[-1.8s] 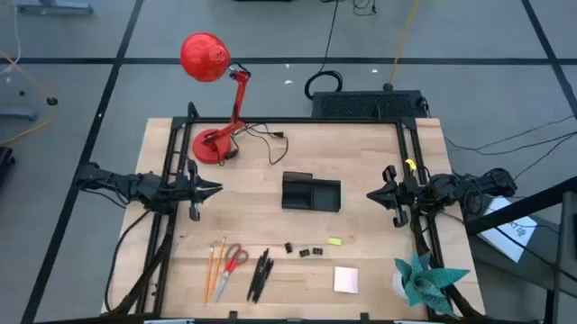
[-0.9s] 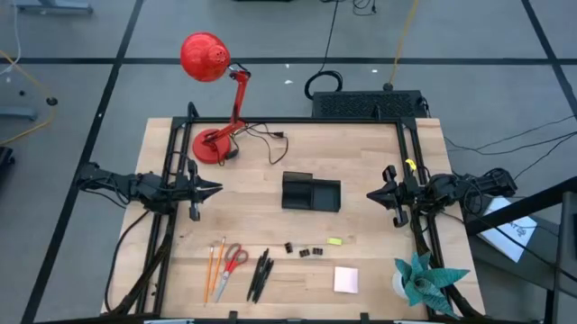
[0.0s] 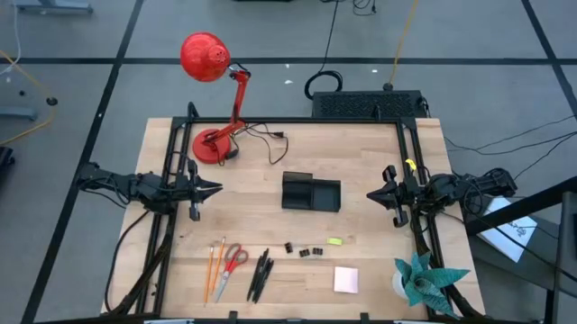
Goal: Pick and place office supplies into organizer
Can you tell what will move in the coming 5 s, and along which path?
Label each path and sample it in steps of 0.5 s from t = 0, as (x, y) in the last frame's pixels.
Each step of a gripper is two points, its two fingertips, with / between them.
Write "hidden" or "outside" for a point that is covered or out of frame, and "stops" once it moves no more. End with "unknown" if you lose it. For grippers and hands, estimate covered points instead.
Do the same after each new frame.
robot's left gripper: (222, 185)/(223, 188) (222, 185)/(223, 188) (222, 185)/(223, 188) (222, 185)/(223, 188) (222, 185)/(223, 188) (222, 185)/(222, 188) (220, 182)/(220, 185) (212, 167)/(213, 170) (202, 150)/(204, 153) stops
robot's right gripper: (368, 195)/(368, 194) (368, 195)/(368, 194) (368, 195)/(368, 194) (368, 195)/(368, 194) (368, 195)/(368, 194) (368, 195)/(368, 194) (370, 193)/(370, 193) (372, 181)/(372, 181) (352, 186)/(352, 186) (316, 213)/(316, 213) (318, 241)/(317, 235)

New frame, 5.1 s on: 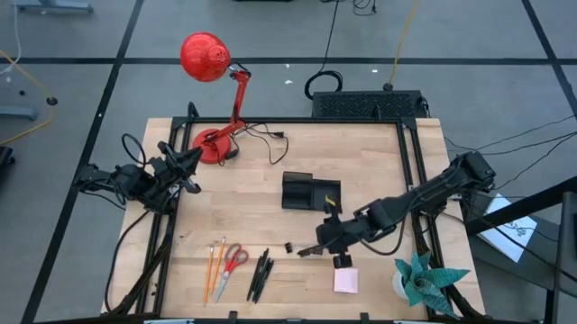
robot's right gripper: (320, 245)/(319, 235) (326, 249)/(325, 234) (328, 248)/(328, 235) (331, 244)/(331, 231) (331, 248)/(332, 236) (331, 245)/(332, 240) (322, 240)/(322, 236) (304, 226)/(304, 222) (291, 208)/(291, 205) (288, 203)/(288, 200) (294, 199)/(295, 195)

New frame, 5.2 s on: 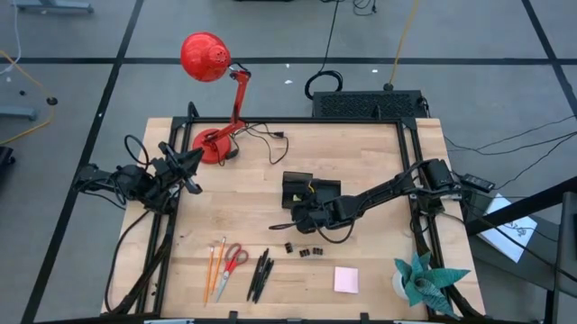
robot's right gripper: (296, 199)/(297, 196) (294, 200)/(294, 196) (294, 199)/(295, 195) (295, 201)/(295, 197) (294, 201)/(296, 194) (291, 202)/(292, 196) (284, 210)/(284, 209) (297, 233)/(297, 233) (295, 229)/(295, 229) (312, 242)/(312, 242) (319, 262)/(318, 254)

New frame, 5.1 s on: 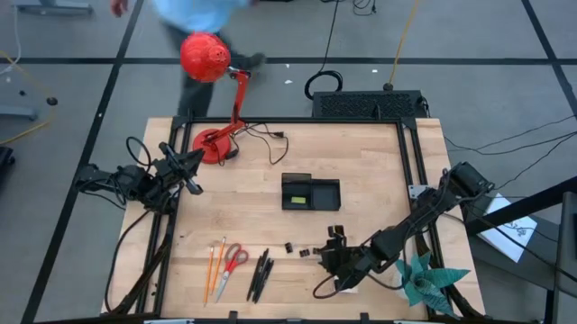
black binder clip: (317, 251) (317, 251) (317, 251) (317, 251) (315, 251) (308, 234) (300, 217) (295, 203) stops
robot's right gripper: (318, 262)/(317, 252) (317, 263)/(316, 251) (317, 256)/(317, 246) (316, 255)/(316, 247) (315, 251)/(315, 250) (305, 237)/(304, 236) (295, 200)/(295, 200) (295, 202)/(295, 202) (296, 198)/(296, 198) stops

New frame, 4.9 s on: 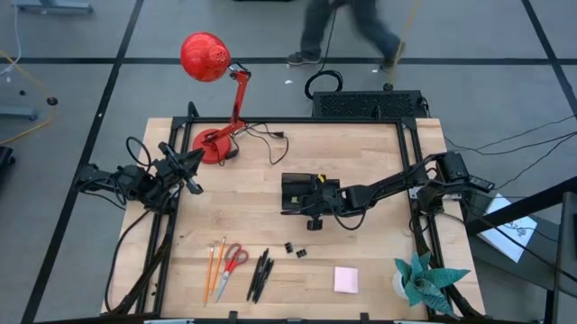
robot's left gripper: (203, 149)/(205, 151) (203, 149)/(205, 151) (205, 151)/(207, 153) (223, 172)/(224, 175) (259, 196)/(259, 200) (277, 226)/(277, 229) (289, 247)/(286, 253) (295, 244)/(286, 256) (298, 239)/(290, 249) stops
robot's right gripper: (299, 199)/(299, 197) (296, 201)/(296, 196) (301, 229)/(300, 222) (308, 217)/(308, 216) (331, 199)/(331, 199) (352, 190)/(352, 190) stops

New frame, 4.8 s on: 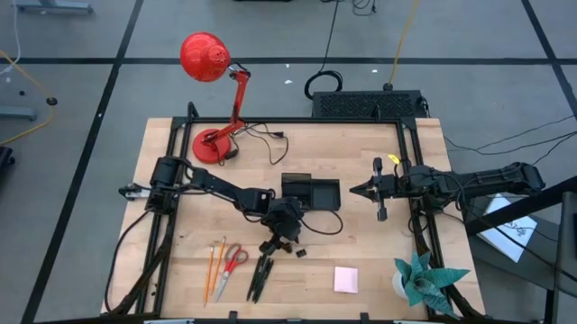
black binder clip: (288, 248) (290, 246) (292, 244) (293, 224) (295, 204) (293, 200) stops
robot's left gripper: (298, 243)/(290, 252) (294, 246)/(292, 248) (295, 246)/(295, 246) (291, 225)/(291, 225) (293, 200)/(293, 201) (296, 203)/(296, 204) (294, 202)/(294, 203) (294, 203)/(294, 206) (296, 206)/(296, 211) (260, 208)/(260, 208) (239, 200)/(239, 200)

